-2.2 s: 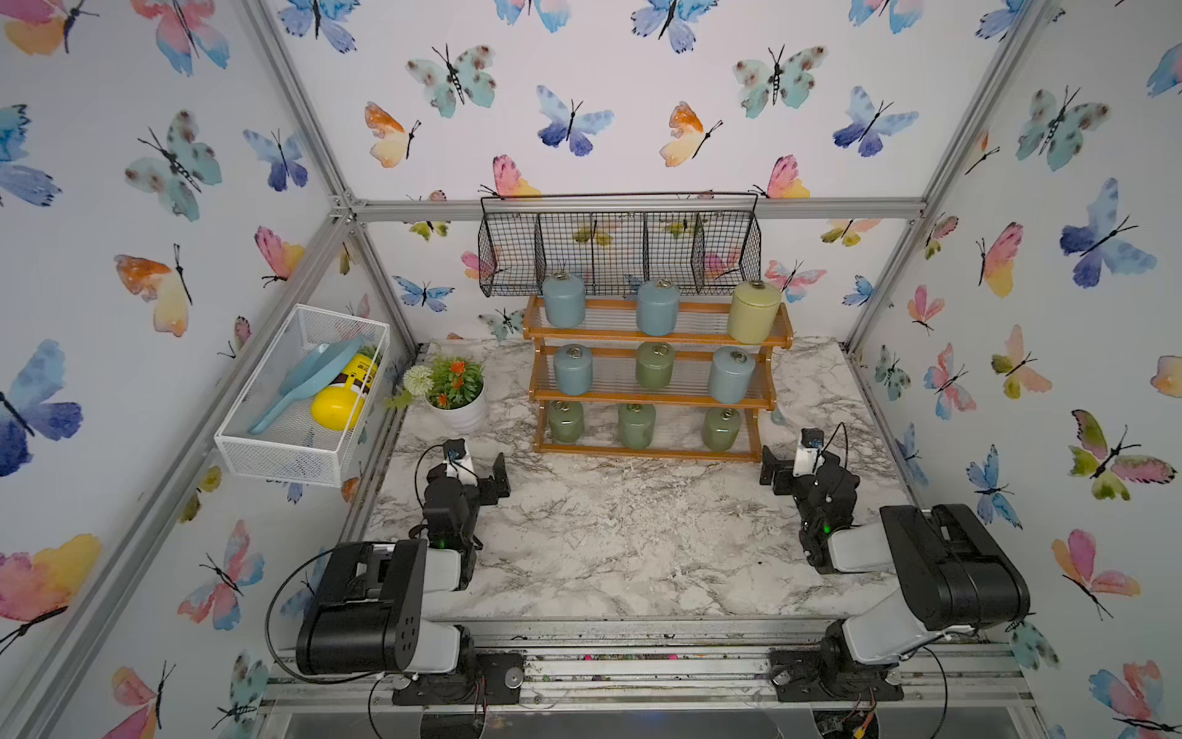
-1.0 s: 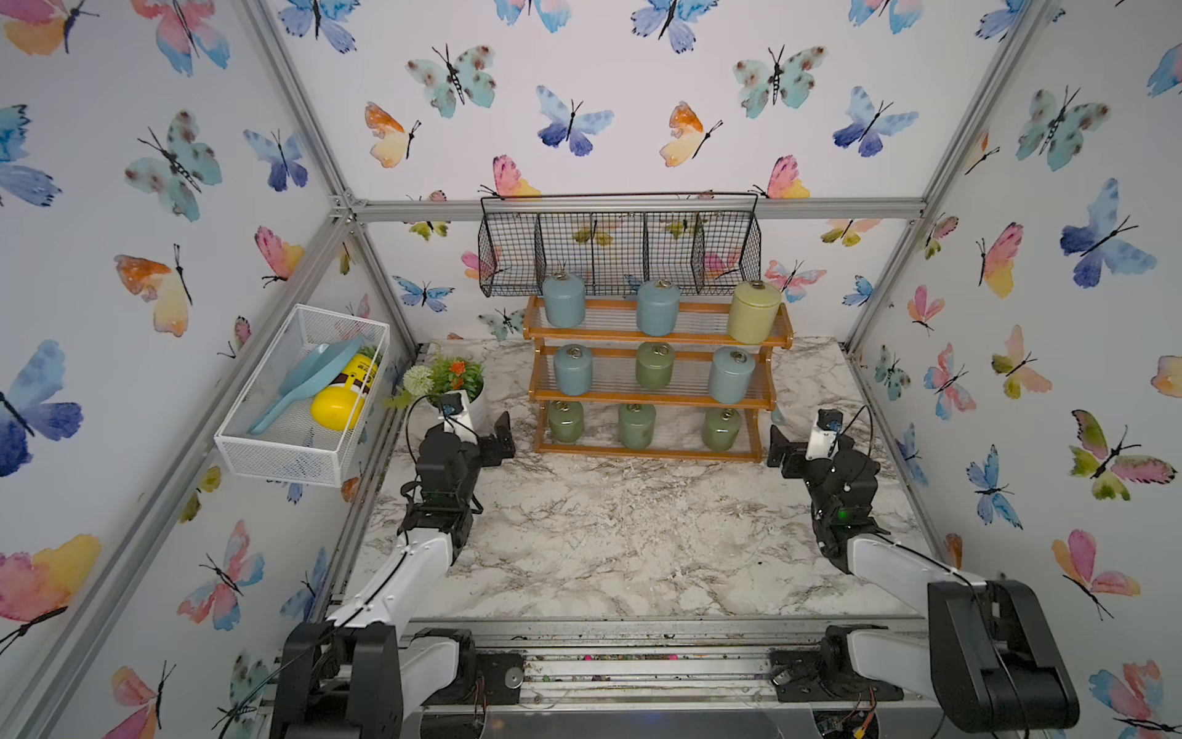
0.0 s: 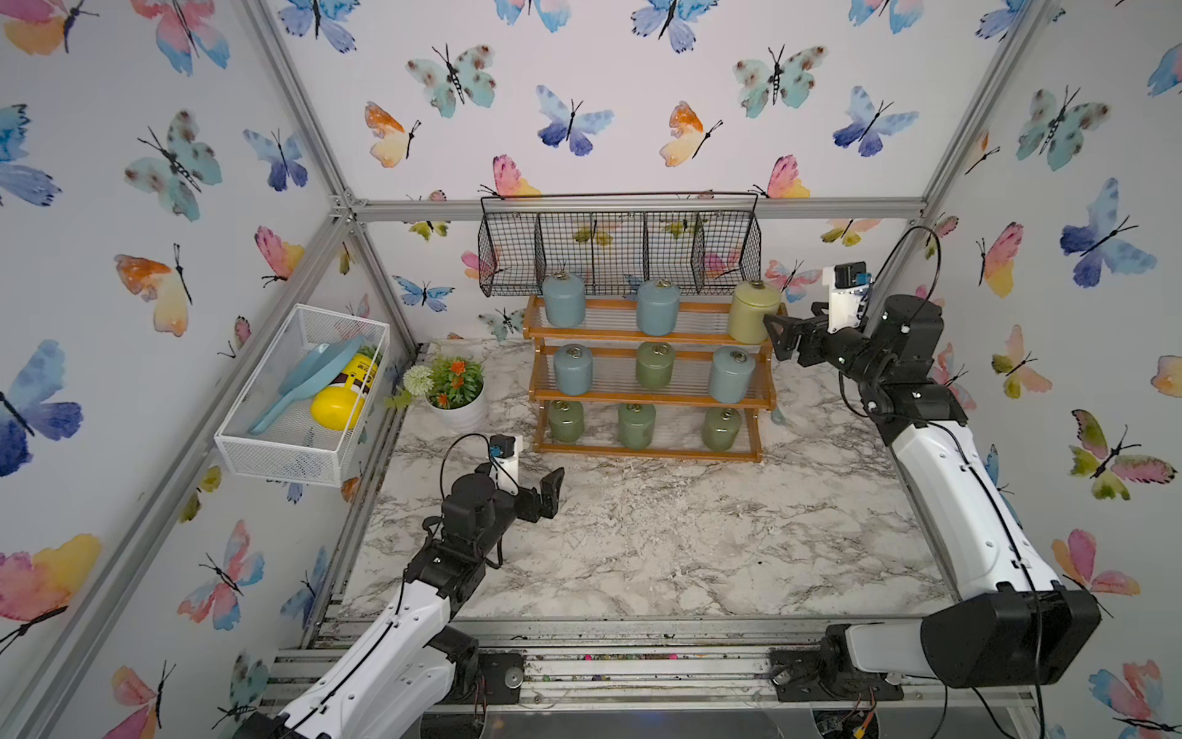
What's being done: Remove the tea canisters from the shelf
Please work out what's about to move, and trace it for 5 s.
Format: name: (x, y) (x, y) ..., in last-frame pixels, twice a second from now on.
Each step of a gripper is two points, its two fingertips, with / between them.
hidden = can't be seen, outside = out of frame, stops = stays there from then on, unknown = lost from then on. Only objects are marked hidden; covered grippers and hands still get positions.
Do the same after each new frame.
large yellow-green tea canister: (754, 310) (754, 310) (754, 310) (754, 310) (754, 310) (752, 310) (754, 318) (725, 372) (697, 427) (664, 497) (642, 541)
robot's right gripper: (770, 317)/(817, 305) (757, 301)/(800, 289) (736, 299)/(776, 287) (726, 301)/(767, 290) (727, 300)/(767, 290) (728, 299)/(764, 289) (730, 304)/(765, 294) (729, 333)/(762, 320) (680, 405)/(706, 382) (638, 504)/(658, 475) (613, 557)/(634, 522)

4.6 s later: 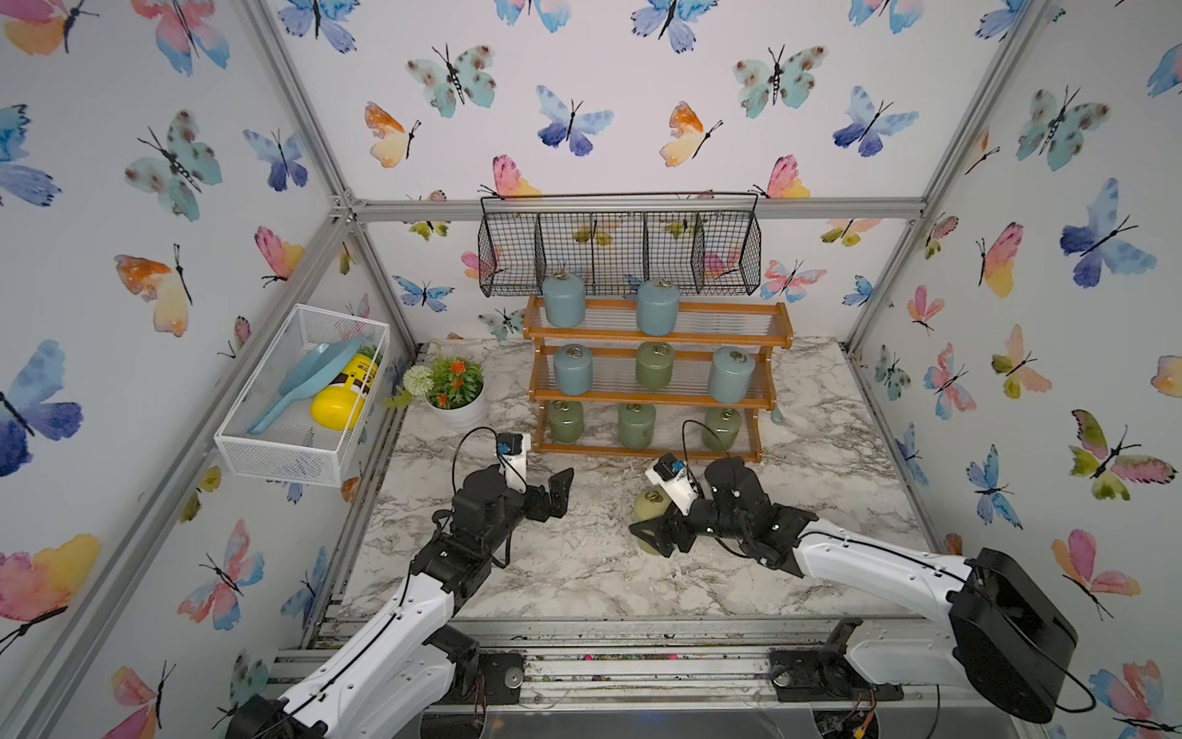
large yellow-green tea canister: (654, 521) (637, 549) stops
robot's left gripper: (528, 463)/(573, 472) (530, 471)/(574, 479) (531, 471)/(575, 479) (530, 470)/(574, 479) (530, 472)/(574, 481) (529, 471)/(573, 480) (527, 468)/(572, 479) (534, 444)/(580, 460) (527, 349)/(578, 365) (526, 300)/(573, 314) (541, 288)/(585, 303)
robot's right gripper: (629, 528)/(649, 496) (612, 556)/(633, 521) (613, 557)/(636, 525) (613, 556)/(637, 524) (613, 557)/(638, 524) (612, 558)/(641, 520) (620, 552)/(649, 514) (617, 526)/(651, 488) stops

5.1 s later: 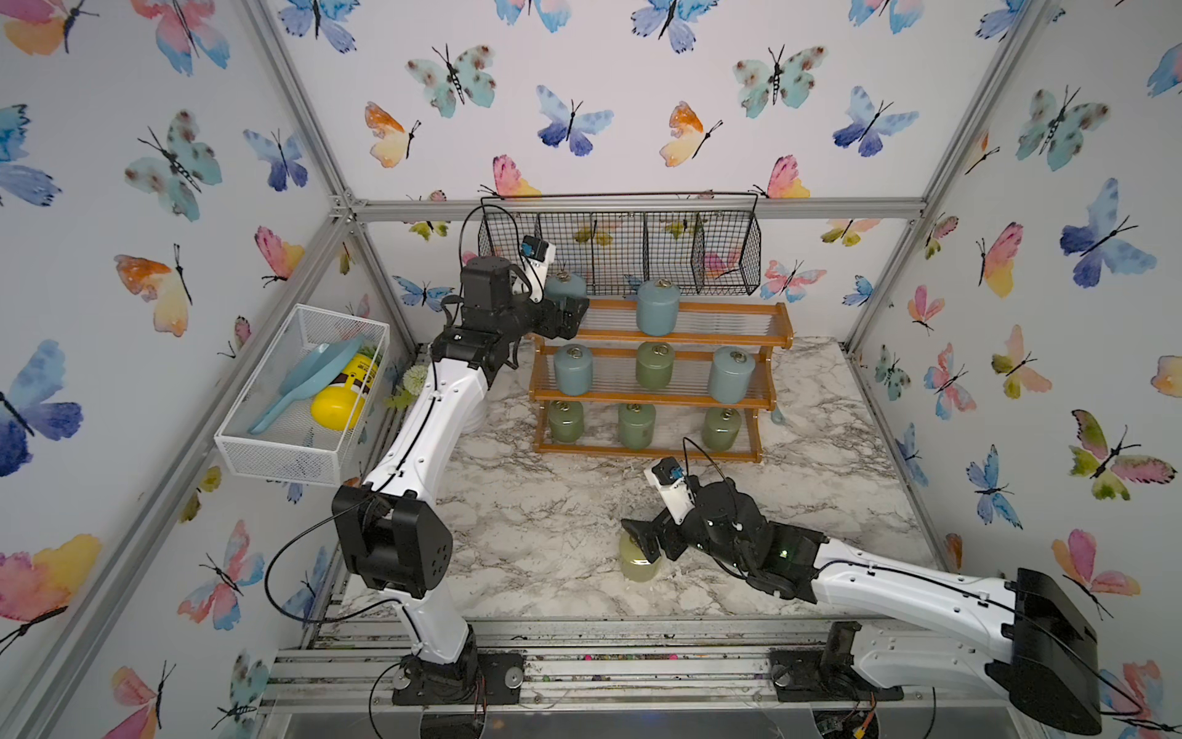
large blue tea canister: (565, 299) (567, 299) (567, 300) (567, 301) (559, 316) (558, 395) (566, 490) (575, 532) (581, 546) stops
robot's left gripper: (542, 286)/(585, 301) (544, 282)/(587, 296) (547, 284)/(589, 297) (552, 285)/(585, 295) (547, 297)/(581, 309) (549, 373)/(582, 388) (561, 473)/(593, 487) (568, 520)/(599, 535) (574, 530)/(605, 545) (577, 537)/(611, 555) (570, 541)/(609, 561)

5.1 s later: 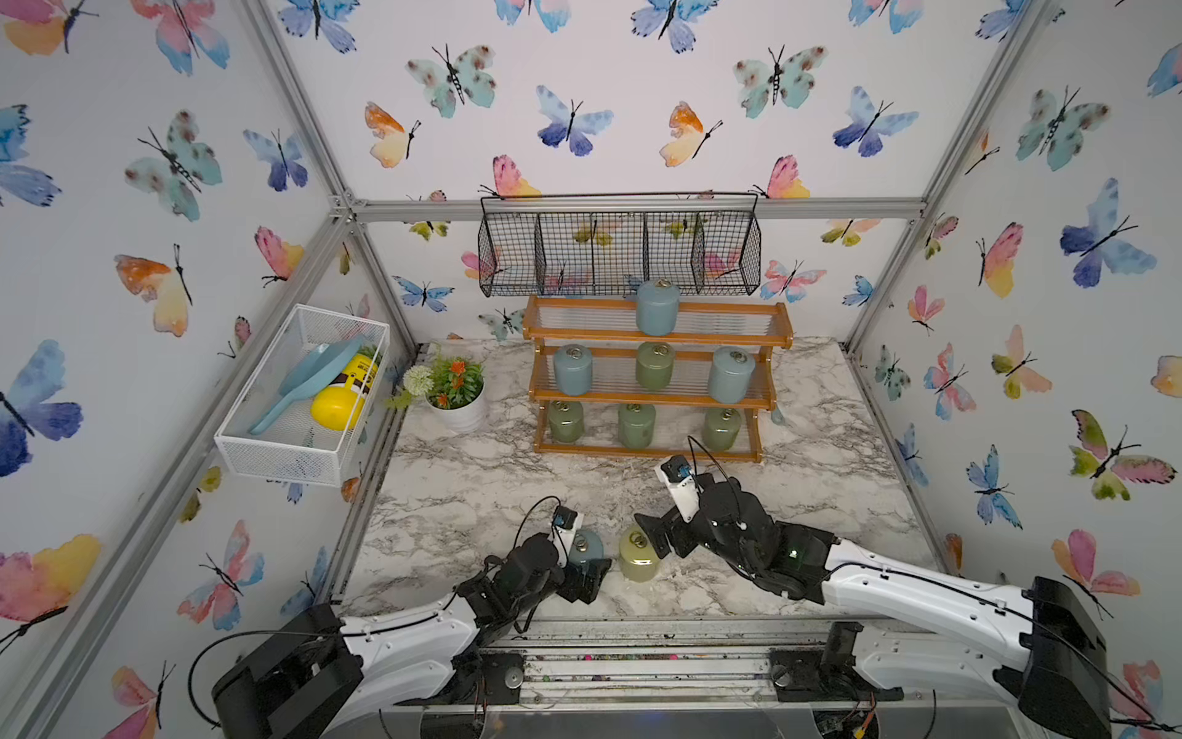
robot's left gripper: (569, 541)/(609, 561) (580, 508)/(621, 530) (577, 497)/(620, 519) (572, 493)/(616, 515) stops
robot's right gripper: (635, 515)/(675, 483) (640, 488)/(682, 455) (656, 415)/(702, 386) (661, 373)/(706, 346) (662, 338)/(704, 312) (655, 312)/(696, 288) (643, 304)/(682, 280) (639, 302)/(677, 279) (639, 300)/(677, 278) (632, 301)/(668, 280) (631, 299)/(665, 280)

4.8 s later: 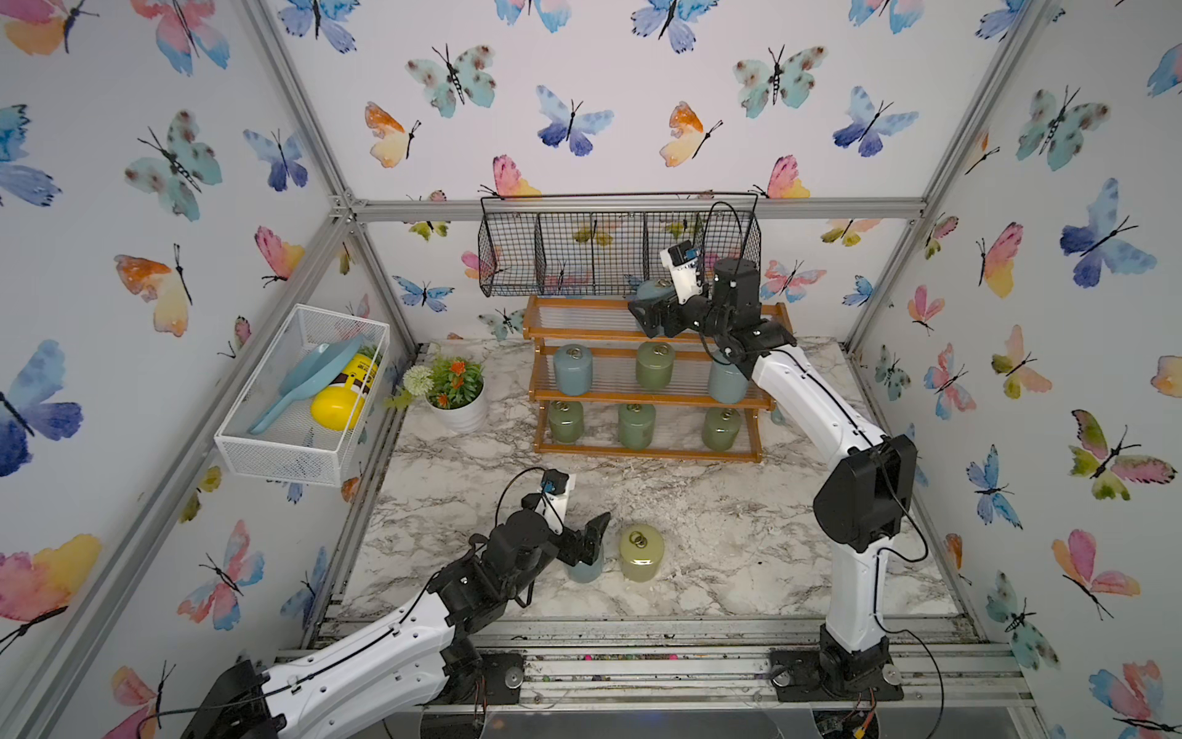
large blue tea canister: (654, 307) (654, 307) (661, 312) (672, 325) (700, 405) (717, 472) (709, 517) (696, 541) stops
robot's right gripper: (631, 299)/(666, 279) (632, 299)/(663, 281) (641, 304)/(670, 286) (652, 319)/(681, 299) (688, 387)/(718, 365) (696, 474)/(723, 457) (687, 513)/(712, 495) (672, 539)/(697, 520) stops

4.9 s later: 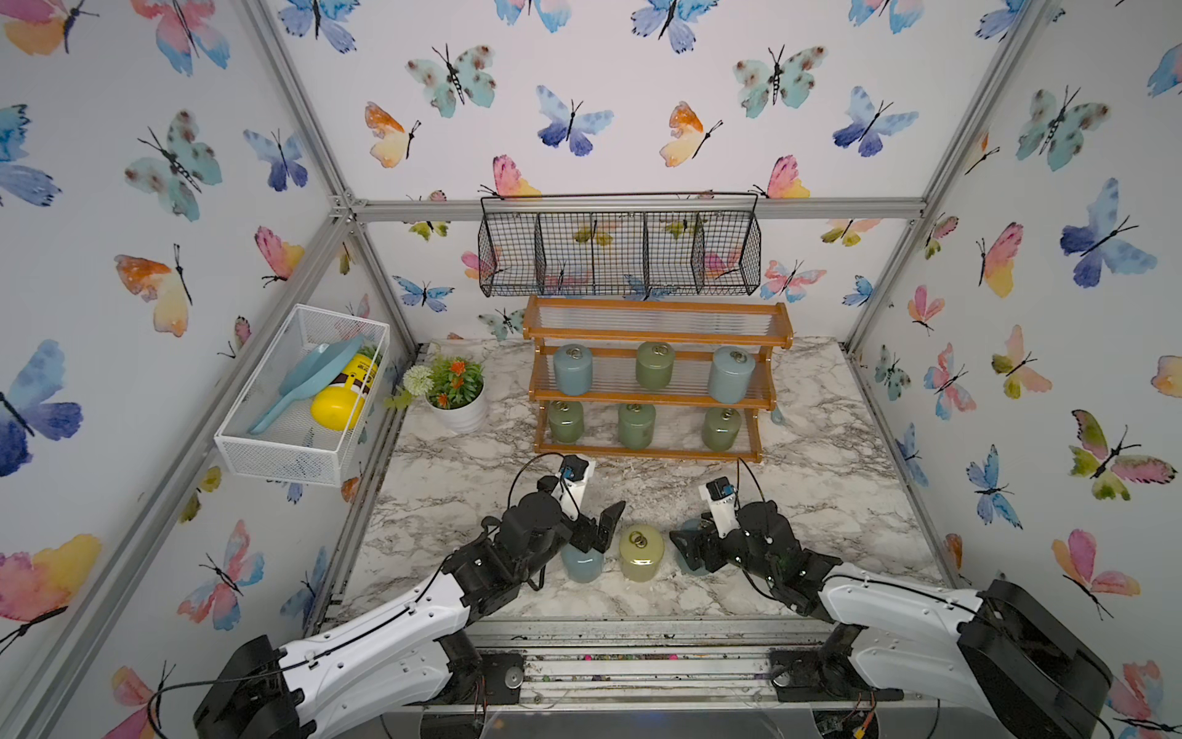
robot's left gripper: (579, 479)/(623, 504) (577, 482)/(622, 507) (576, 484)/(620, 508) (575, 483)/(620, 508) (581, 464)/(627, 489) (569, 419)/(615, 435) (547, 398)/(591, 408) (551, 396)/(593, 408) (554, 384)/(596, 397) (552, 368)/(594, 379) (557, 359)/(598, 369)
robot's right gripper: (671, 531)/(701, 514) (671, 532)/(701, 515) (669, 538)/(700, 522) (667, 525)/(700, 509) (669, 499)/(706, 483) (678, 493)/(717, 478) (673, 497)/(713, 482) (655, 489)/(693, 472) stops

